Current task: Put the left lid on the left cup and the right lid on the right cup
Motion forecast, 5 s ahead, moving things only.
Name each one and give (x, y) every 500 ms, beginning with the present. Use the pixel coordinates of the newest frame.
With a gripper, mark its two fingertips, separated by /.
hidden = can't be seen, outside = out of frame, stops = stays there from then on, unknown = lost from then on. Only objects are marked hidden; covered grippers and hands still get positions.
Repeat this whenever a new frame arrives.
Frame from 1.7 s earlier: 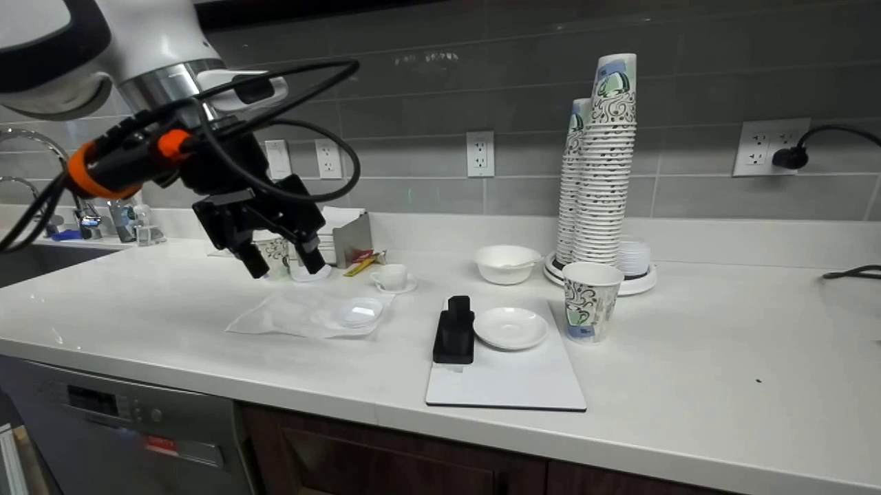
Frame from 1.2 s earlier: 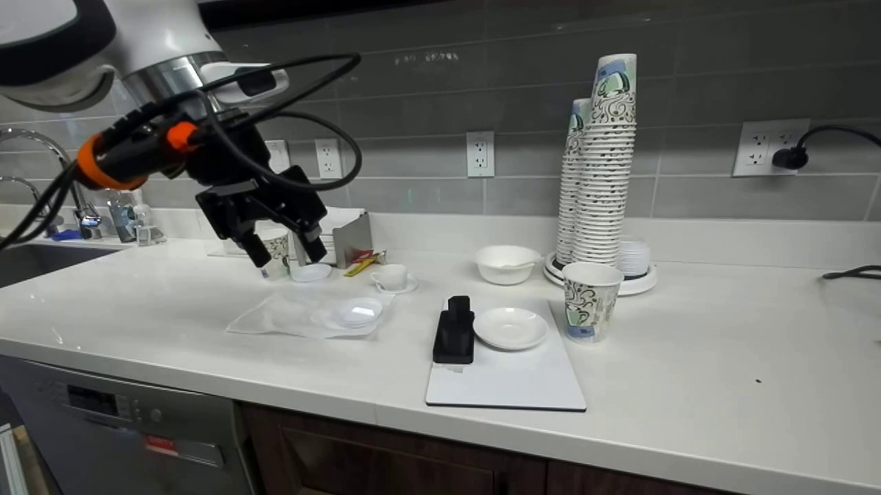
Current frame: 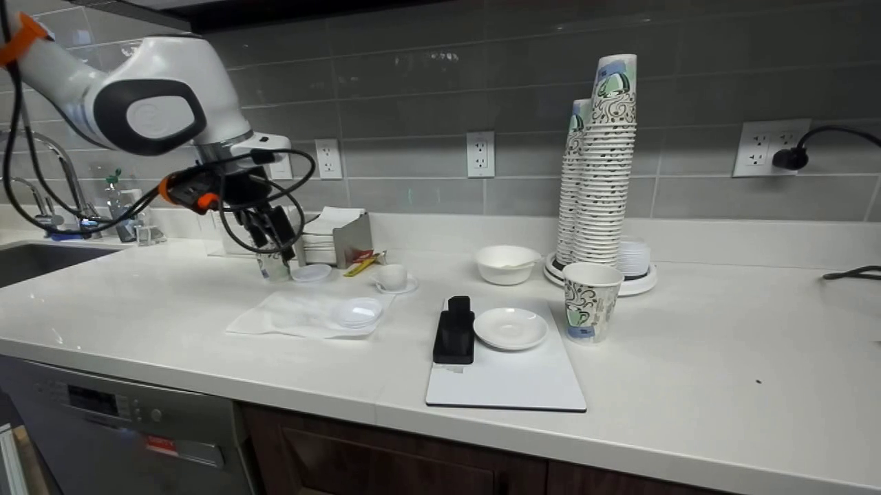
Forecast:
white plastic lid: (311, 272) (311, 272) (311, 272) (311, 272) (312, 272) (315, 270) (312, 234) (275, 200) (254, 206) (260, 217) (264, 227)
gripper: (290, 258)/(265, 246) (310, 261)/(289, 248) (323, 267)/(302, 254) (322, 279)/(307, 270) (320, 282)/(316, 280) (327, 280)/(327, 280) (330, 233)/(330, 233) (291, 203)/(290, 203) (268, 211)/(268, 211) (272, 226)/(272, 226) (280, 234)/(279, 234)

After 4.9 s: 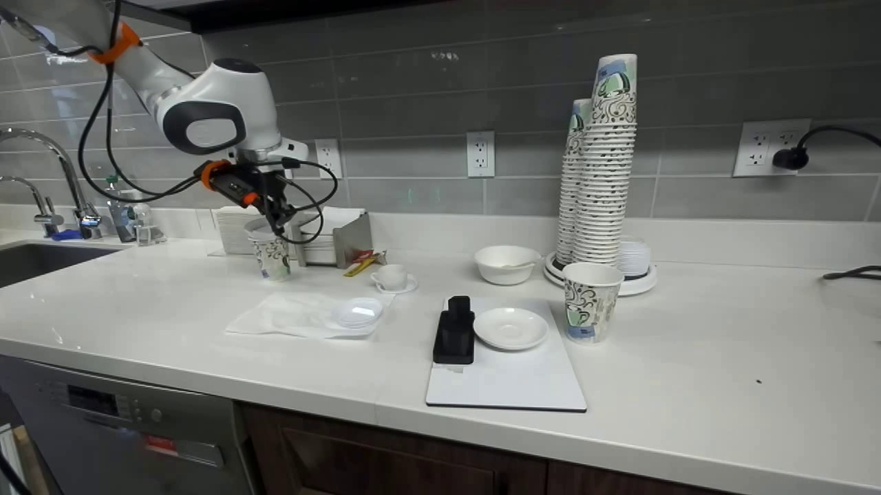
gripper: (280, 234)/(279, 234) (280, 234)/(280, 233) (278, 233)/(278, 233) (274, 233)/(274, 233) (278, 234)/(278, 233) (284, 234)/(273, 226) (306, 222)/(278, 208) (341, 265)/(305, 251) (358, 295)/(320, 282) (367, 323)/(334, 306) (372, 330)/(354, 317)

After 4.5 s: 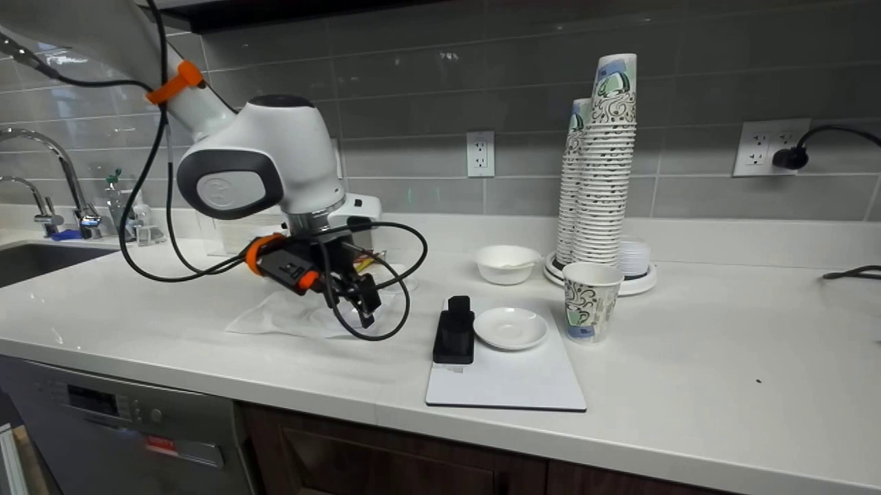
white plastic lid: (355, 312) (355, 313) (357, 309) (373, 285) (415, 242) (431, 231) (440, 233) (476, 230) (539, 228) (571, 237) (585, 255)
gripper: (368, 325)/(335, 307) (372, 329)/(356, 317) (370, 321)/(367, 319) (385, 294)/(385, 293) (444, 238)/(444, 238) (454, 235)/(454, 234) (456, 236)/(456, 236) (487, 239)/(487, 238) (554, 239)/(554, 239) (580, 246)/(580, 246) (594, 266)/(594, 265)

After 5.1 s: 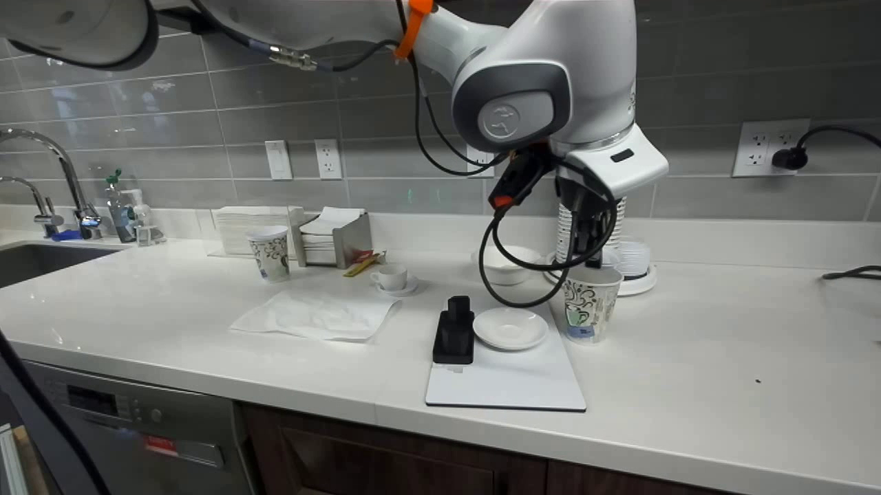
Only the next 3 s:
gripper: (595, 268)/(596, 267) (602, 273)/(602, 272) (608, 269)/(608, 269) (602, 273)/(602, 272) (598, 282)/(603, 264) (600, 264)/(603, 226) (582, 190)/(558, 158)

